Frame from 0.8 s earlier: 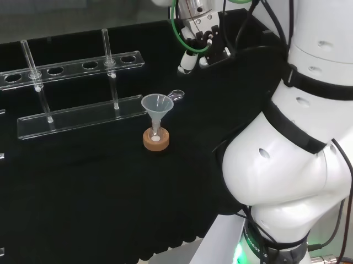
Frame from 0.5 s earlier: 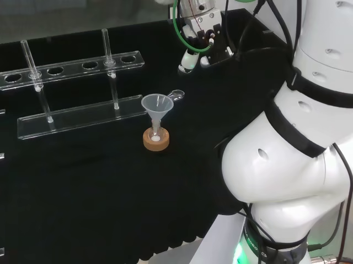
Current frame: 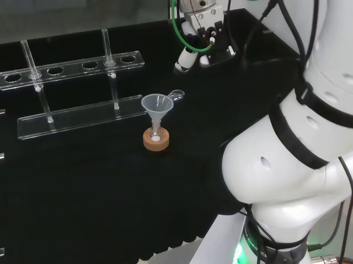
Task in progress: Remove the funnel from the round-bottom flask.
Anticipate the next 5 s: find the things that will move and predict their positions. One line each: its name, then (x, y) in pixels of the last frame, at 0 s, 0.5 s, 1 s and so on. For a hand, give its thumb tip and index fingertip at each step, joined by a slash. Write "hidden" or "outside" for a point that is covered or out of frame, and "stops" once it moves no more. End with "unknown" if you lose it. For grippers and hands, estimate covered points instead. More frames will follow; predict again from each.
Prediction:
five-fingered robot hand: (178, 72)/(203, 64) (162, 82)/(193, 74) (152, 92)/(187, 82) (142, 103)/(181, 91) (141, 108)/(178, 97) (146, 114)/(175, 101) (146, 119)/(175, 103) (147, 121)/(175, 105) (149, 124)/(176, 107) (149, 128)/(175, 112) (146, 120)/(173, 109)

